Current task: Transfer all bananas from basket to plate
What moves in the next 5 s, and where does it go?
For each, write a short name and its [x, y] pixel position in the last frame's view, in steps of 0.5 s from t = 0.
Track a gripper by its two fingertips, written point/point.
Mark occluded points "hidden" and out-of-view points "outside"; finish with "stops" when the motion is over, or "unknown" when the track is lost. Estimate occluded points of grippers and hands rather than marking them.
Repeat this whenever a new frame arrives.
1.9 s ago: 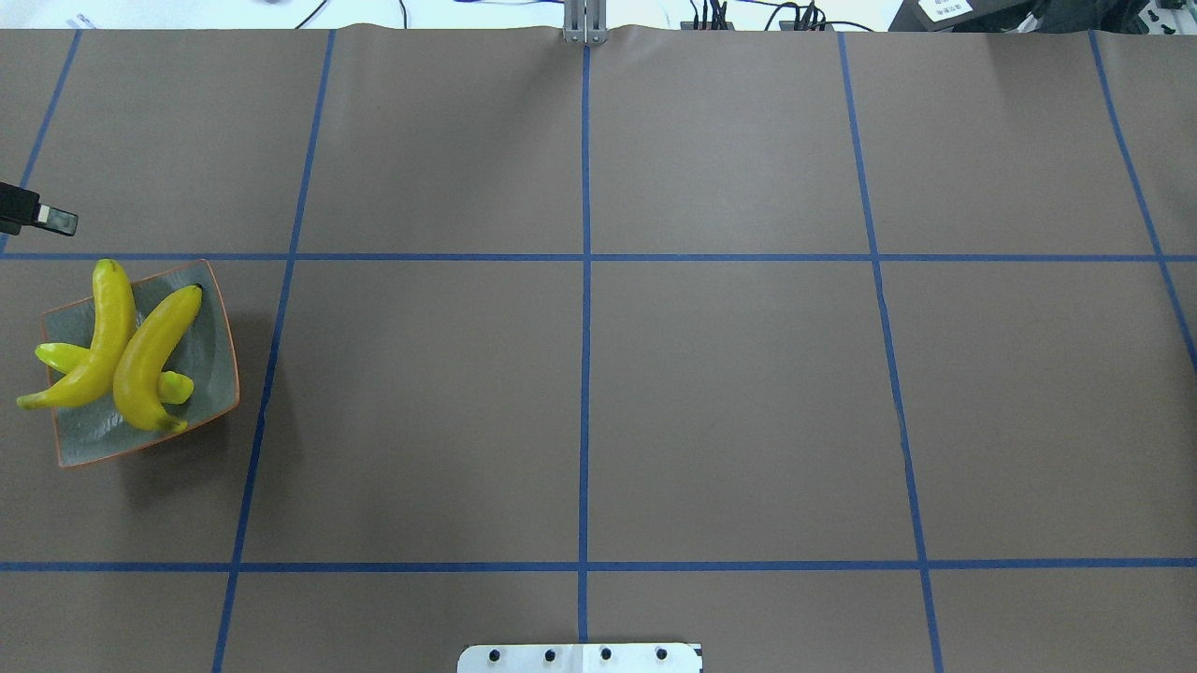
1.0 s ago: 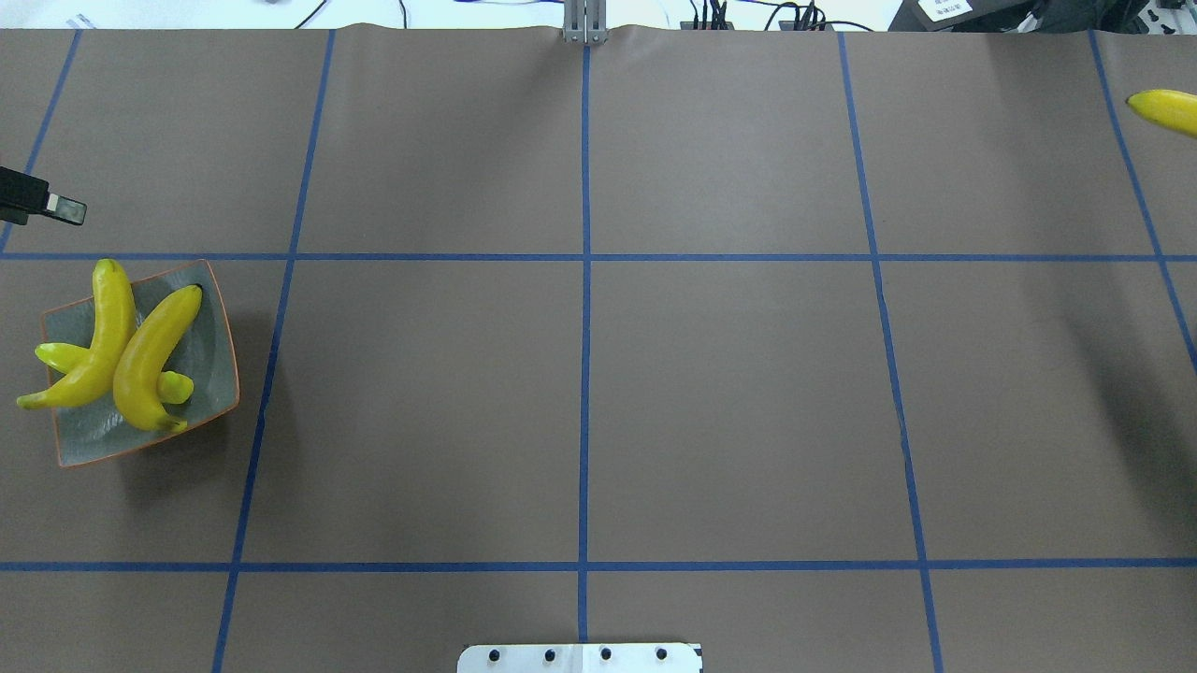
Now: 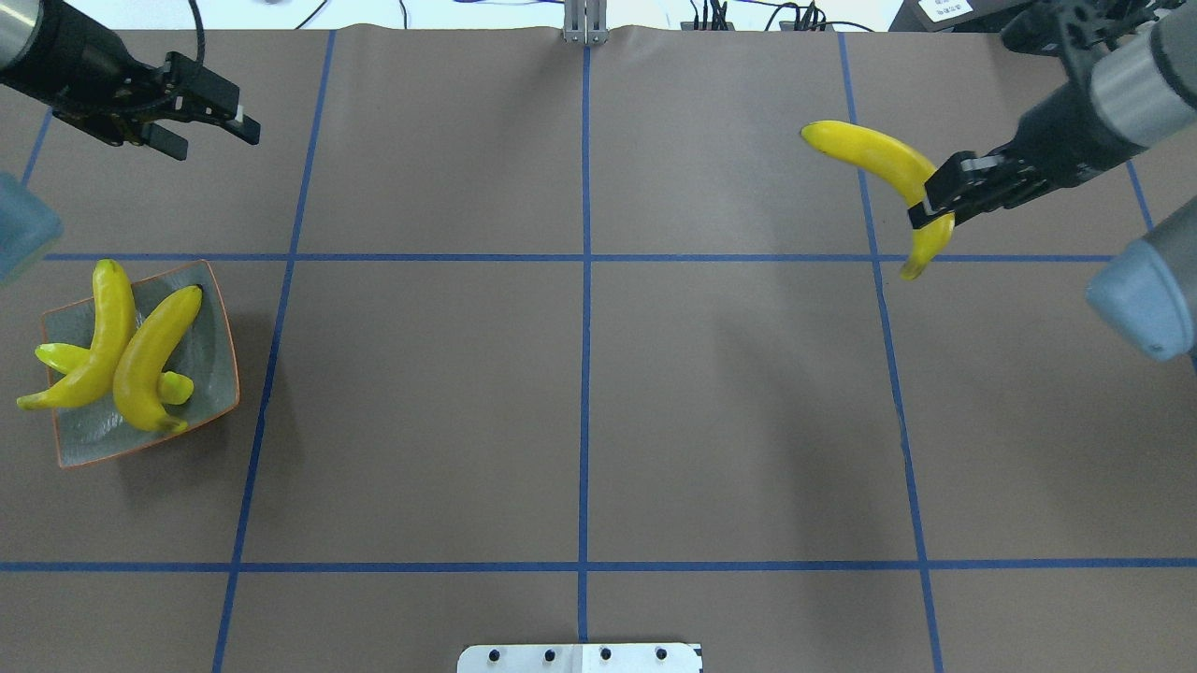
yellow banana: [896, 176] [772, 214] [682, 234] [615, 240] [580, 232] [566, 223] [563, 225] [565, 230] [567, 227] [565, 217] [562, 211]
robot's left gripper: [187, 152]/[253, 138] [278, 135]/[358, 123] [302, 153]/[390, 128] [372, 205]/[464, 163] [473, 186]/[559, 134] [468, 185]/[548, 132] [490, 178]/[562, 122] [502, 201]/[571, 145] [497, 206]/[566, 151] [498, 207]/[566, 153] [511, 205]/[555, 171]
robot's right gripper: [919, 221]/[948, 219] [781, 277]/[813, 272] [699, 290]/[736, 280] [638, 308]/[678, 296] [596, 300]/[636, 287] [593, 292]/[634, 279] [585, 301]/[626, 286] [583, 293]/[625, 279] [582, 292]/[624, 278] [584, 284]/[626, 271] [581, 279]/[623, 267]

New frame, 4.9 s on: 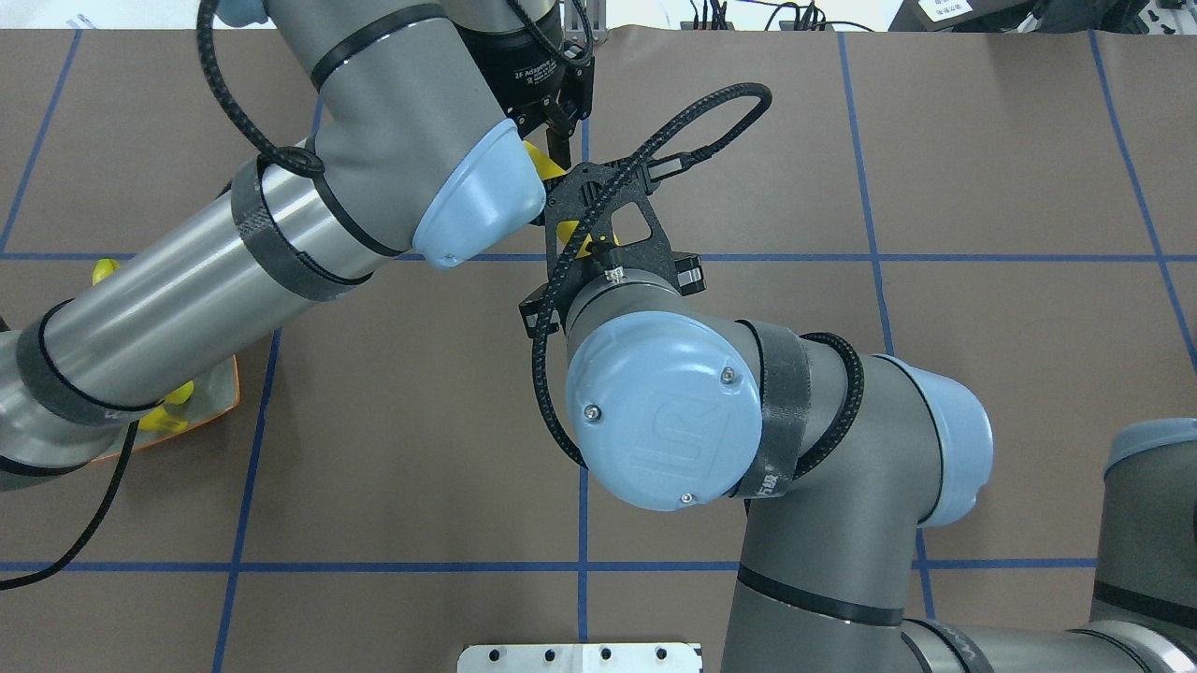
yellow banana: [563, 211] [560, 210] [555, 222] [455, 255] [293, 282] [139, 320] [37, 344] [60, 351] [74, 349] [83, 343] [92, 337]
robot's left gripper: [507, 206]/[559, 165] [506, 211]/[537, 187] [501, 214]/[533, 190] [436, 229]/[471, 206] [254, 241]/[297, 227] [107, 263]/[150, 266] [65, 286]/[105, 292] [90, 306]/[127, 308] [97, 305]/[132, 308] [110, 297]/[142, 300] [118, 292]/[150, 295]
robot's right gripper: [582, 280]/[624, 267] [578, 278]/[622, 267] [571, 291]/[662, 267] [632, 311]/[729, 283] [691, 296]/[786, 270] [758, 263]/[849, 240] [783, 256]/[872, 236] [801, 248]/[889, 233] [807, 242]/[895, 228] stops

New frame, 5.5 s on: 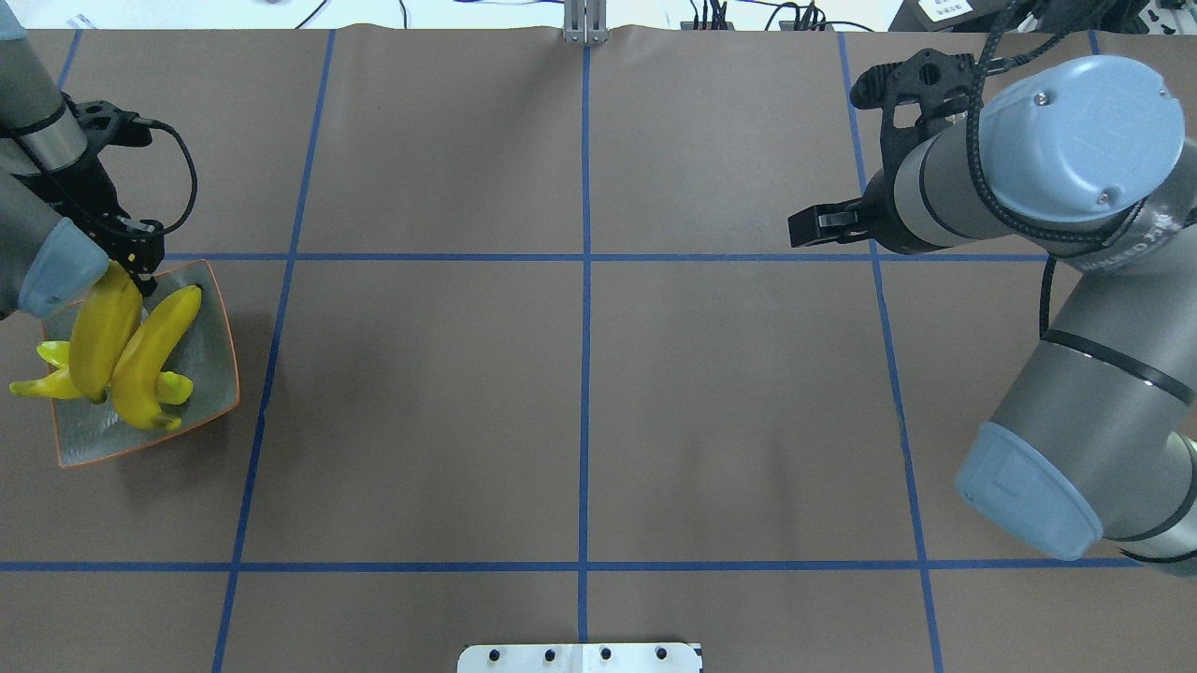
robot's left gripper: [121, 289]/[153, 292] [97, 277]/[170, 285] [91, 253]/[165, 263] [17, 184]/[93, 199] outside outside outside outside outside outside outside
robot's right gripper: [810, 236]/[899, 224] [811, 233]/[900, 221] [846, 209]/[935, 202] [999, 182]/[1086, 181] [1166, 187]/outside outside outside outside stops

